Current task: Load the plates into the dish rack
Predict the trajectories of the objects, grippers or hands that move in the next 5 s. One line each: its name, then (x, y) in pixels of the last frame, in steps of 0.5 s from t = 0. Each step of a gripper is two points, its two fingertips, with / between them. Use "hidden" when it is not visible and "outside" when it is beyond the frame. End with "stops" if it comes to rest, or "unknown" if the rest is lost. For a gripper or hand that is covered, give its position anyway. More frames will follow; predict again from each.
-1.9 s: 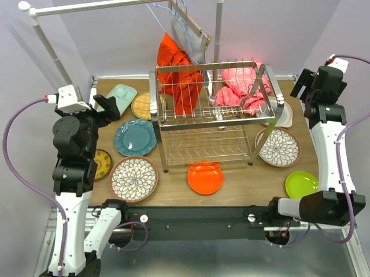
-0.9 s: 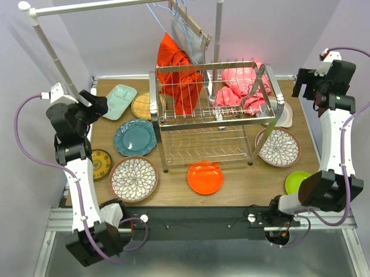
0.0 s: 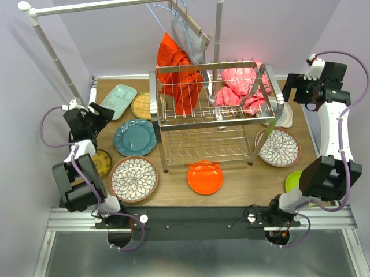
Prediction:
mint green divided plate: (117, 102) (117, 102) (117, 102) (116, 104) (115, 106) (115, 106) (115, 106) (115, 105) (116, 106) (117, 108) (117, 113)
robot's left gripper: (103, 119)/(113, 109) (108, 120)/(115, 111) (105, 116)/(110, 107) (107, 117)/(112, 107) (105, 120)/(110, 110) (104, 122)/(109, 111) (106, 126)/(111, 115) (104, 122)/(108, 114) (105, 119)/(106, 119) (108, 120)/(108, 120) (109, 128)/(109, 127)
robot's right gripper: (279, 95)/(298, 97) (276, 94)/(295, 96) (277, 93)/(295, 95) (279, 88)/(299, 89) (281, 88)/(300, 90) (282, 89)/(301, 92) (282, 90)/(301, 92) (285, 89)/(304, 92) (288, 84)/(307, 87) (291, 78)/(311, 80) (291, 78)/(310, 80)

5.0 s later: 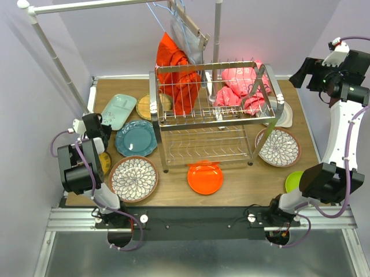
mint green divided plate: (117, 113) (117, 112) (118, 108) (112, 109) (106, 99) (103, 86) (103, 69) (109, 53) (136, 40) (176, 33) (199, 32)
robot's left gripper: (109, 128)/(109, 127) (109, 130)/(111, 124) (112, 125)/(113, 124) (106, 123)/(106, 123) (99, 113)/(99, 113) (92, 104)/(92, 104) (88, 86)/(88, 86) (91, 76)/(91, 76) (114, 60)/(114, 60) (148, 51)/(148, 51) (170, 48)/(170, 48)
robot's right gripper: (291, 78)/(310, 80) (291, 77)/(310, 80) (294, 73)/(314, 76) (296, 67)/(317, 69) (292, 66)/(313, 63) (287, 67)/(305, 60) (270, 67)/(287, 57) (261, 64)/(277, 51) (251, 61)/(264, 49) (236, 59)/(239, 52) (231, 55)/(233, 48)

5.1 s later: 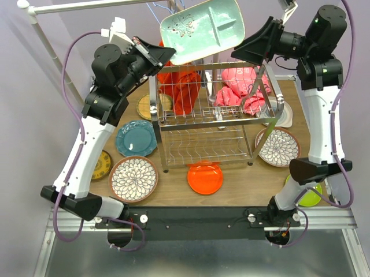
mint green divided plate: (202, 31) (212, 38) (213, 39) (217, 47) (215, 60) (211, 65) (184, 74) (166, 69) (178, 62) (182, 63) (165, 75)
robot's left gripper: (173, 48)/(173, 48) (183, 53)/(183, 53) (183, 53)/(184, 53) (177, 54)/(187, 54) (189, 57)/(199, 58) (191, 61)/(194, 62) (162, 76)/(166, 77) (139, 70)/(144, 70) (156, 62)/(161, 61) (160, 67)/(166, 66) (149, 86)/(156, 85)
robot's right gripper: (231, 52)/(234, 47) (231, 41)/(233, 44) (231, 42)/(231, 43) (237, 47)/(237, 48) (236, 57)/(235, 57) (231, 61)/(229, 60) (234, 64)/(228, 58) (241, 55)/(245, 48) (246, 52)/(260, 46) (249, 51)/(265, 45) (249, 52)/(266, 47)

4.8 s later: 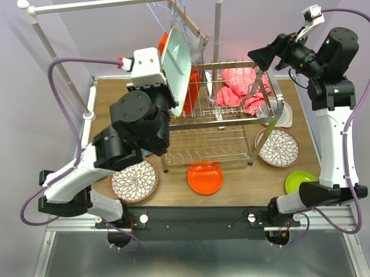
mint green divided plate: (176, 72) (148, 81) (150, 69) hidden (149, 58) (156, 56) (166, 54) (175, 52) hidden hidden hidden
robot's left gripper: (156, 76)/(163, 75) (140, 86)/(147, 85) (141, 72)/(148, 72) (129, 64)/(137, 63) (141, 61)/(148, 60) (120, 34)/(128, 30) (138, 42)/(145, 39) (158, 54)/(165, 52) (152, 64)/(159, 63) (148, 69)/(155, 68) (146, 71)/(152, 70)
robot's right gripper: (250, 51)/(267, 45) (249, 53)/(267, 48) (250, 54)/(268, 48) (249, 56)/(266, 51) stops

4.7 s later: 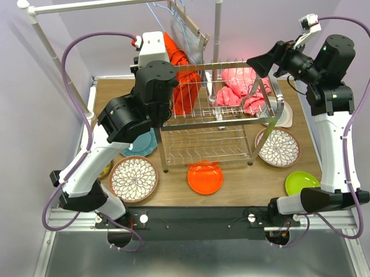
mint green divided plate: hidden hidden hidden hidden hidden (163, 72) (164, 75) (166, 79) (167, 79) stops
robot's left gripper: (146, 70)/(153, 69) (146, 71)/(152, 70) (152, 68)/(158, 68) (154, 68)/(160, 68) (153, 70)/(160, 70) (154, 74)/(161, 73) (156, 79)/(162, 78) (161, 87)/(170, 87) (157, 82)/(176, 82) (137, 72)/(163, 68) (133, 66)/(157, 61)
robot's right gripper: (248, 59)/(265, 54) (248, 59)/(265, 54) (248, 59)/(265, 55) (248, 59)/(265, 55) (248, 59)/(264, 55) (248, 60)/(264, 56) (248, 60)/(264, 56) (248, 60)/(264, 56) (248, 60)/(264, 56) (246, 65)/(262, 59) (245, 72)/(259, 60)

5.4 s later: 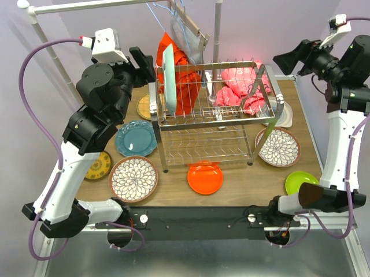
white plate with blue rings: (274, 113) (274, 113) (274, 113) (274, 113) (274, 112) (276, 113) (286, 102) (297, 80) (302, 54) (302, 40) (302, 29)
robot's left gripper: (129, 60)/(152, 56) (123, 74)/(145, 70) (120, 93)/(140, 87) (121, 94)/(141, 88) (123, 90)/(143, 84) (114, 80)/(134, 73) (115, 78)/(135, 71) (108, 62)/(130, 55) (115, 47)/(137, 43) (147, 27)/(168, 27) (186, 15)/(204, 20)
robot's right gripper: (276, 56)/(294, 53) (284, 80)/(301, 87) (284, 113)/(298, 121) (283, 118)/(293, 123) (288, 118)/(288, 118) (292, 117)/(292, 117) (305, 106)/(305, 106) (315, 91)/(315, 91) (321, 64)/(321, 64) (323, 51)/(323, 51) (320, 42)/(320, 42)

